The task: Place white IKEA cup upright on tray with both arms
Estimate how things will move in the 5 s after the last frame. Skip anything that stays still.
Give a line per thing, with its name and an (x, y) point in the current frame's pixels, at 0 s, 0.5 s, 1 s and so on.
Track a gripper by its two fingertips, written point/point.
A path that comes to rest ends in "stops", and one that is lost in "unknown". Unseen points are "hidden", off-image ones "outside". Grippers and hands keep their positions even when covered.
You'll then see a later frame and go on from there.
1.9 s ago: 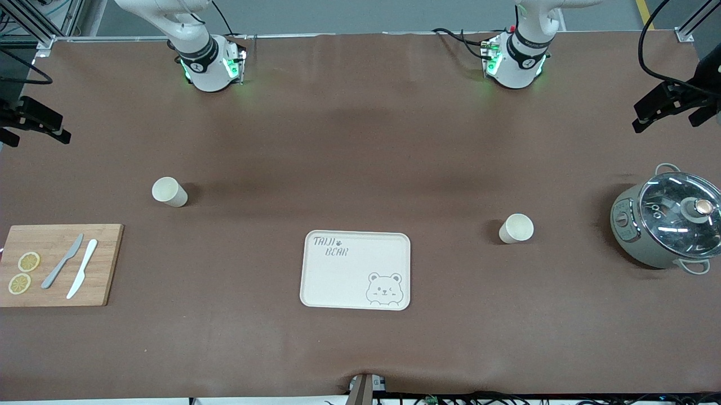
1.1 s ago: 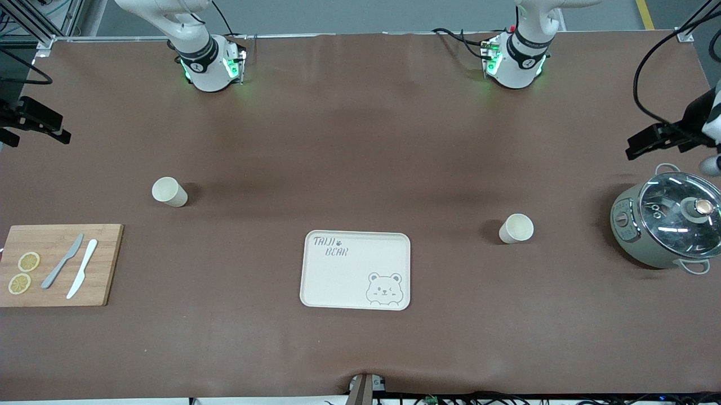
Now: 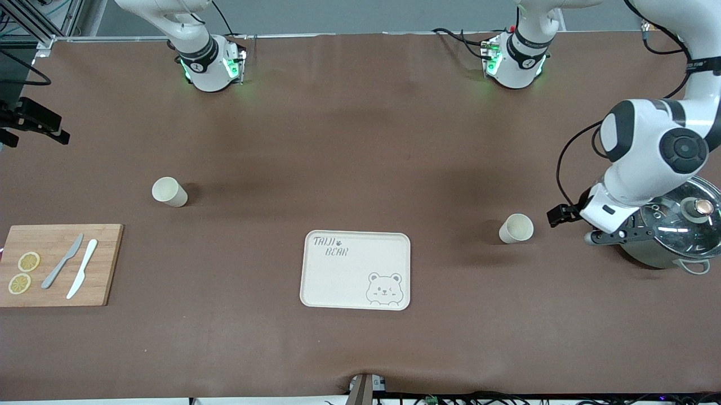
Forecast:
white cup: (516, 228) (516, 228) (516, 228) (516, 226) (504, 233) (454, 239) (410, 242) (381, 243) stops
white cup: (169, 191) (169, 191) (169, 191) (169, 191) (169, 191) (169, 191) (169, 191) (170, 192) (173, 196) (184, 222) (240, 233)
robot's left gripper: (553, 225)/(588, 221) (526, 223)/(554, 220) (521, 221)/(541, 219) (526, 224)/(529, 223) (518, 233)/(520, 233) (467, 237)/(468, 236) (407, 240)/(408, 239) (389, 239)/(390, 238) (385, 250)/(400, 241) (424, 266)/(451, 245) (470, 264)/(499, 245)
robot's right gripper: (19, 143)/(66, 140) (26, 149)/(72, 147) (46, 168)/(87, 167) (66, 185)/(103, 186) (88, 201)/(122, 202) (112, 203)/(142, 204) (139, 193)/(159, 194) (154, 190)/(157, 191) (157, 194)/(157, 194) (168, 221)/(168, 221) (236, 241)/(236, 241)

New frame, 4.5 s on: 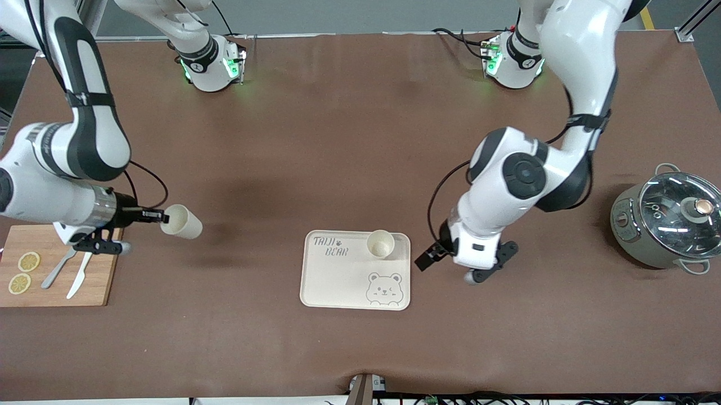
white cup: (181, 222) (238, 233) (294, 244) (319, 250) stops
robot's left gripper: (422, 266)/(448, 246) (468, 264)/(497, 245) (538, 254)/(571, 238) (587, 240)/(624, 227) (633, 223)/(674, 212) (634, 205)/(677, 193) (641, 192)/(685, 180) (640, 175)/(687, 164) (633, 150)/(682, 143) (631, 141)/(681, 135) (629, 142)/(678, 136)
robot's right gripper: (166, 219)/(167, 219) (232, 241)/(233, 241) (298, 245)/(298, 245) (314, 246)/(315, 247) (308, 238)/(323, 248) (255, 225)/(283, 246) (176, 196)/(207, 216) (97, 171)/(135, 178) (28, 145)/(75, 141) (35, 135)/(81, 131) (33, 135)/(79, 131)

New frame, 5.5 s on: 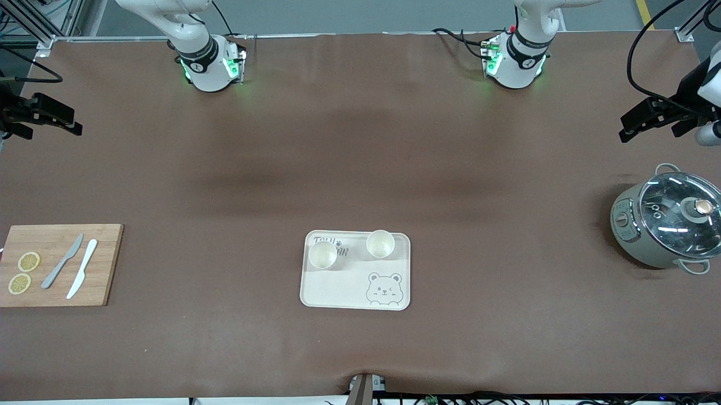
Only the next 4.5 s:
robot's left gripper: (623, 139)/(671, 134) (616, 133)/(665, 129) (619, 129)/(669, 125) (626, 126)/(678, 122) (627, 121)/(679, 117) (621, 125)/(672, 121) (609, 131)/(659, 128) (607, 134)/(656, 131) (615, 138)/(665, 134) (617, 144)/(667, 140)

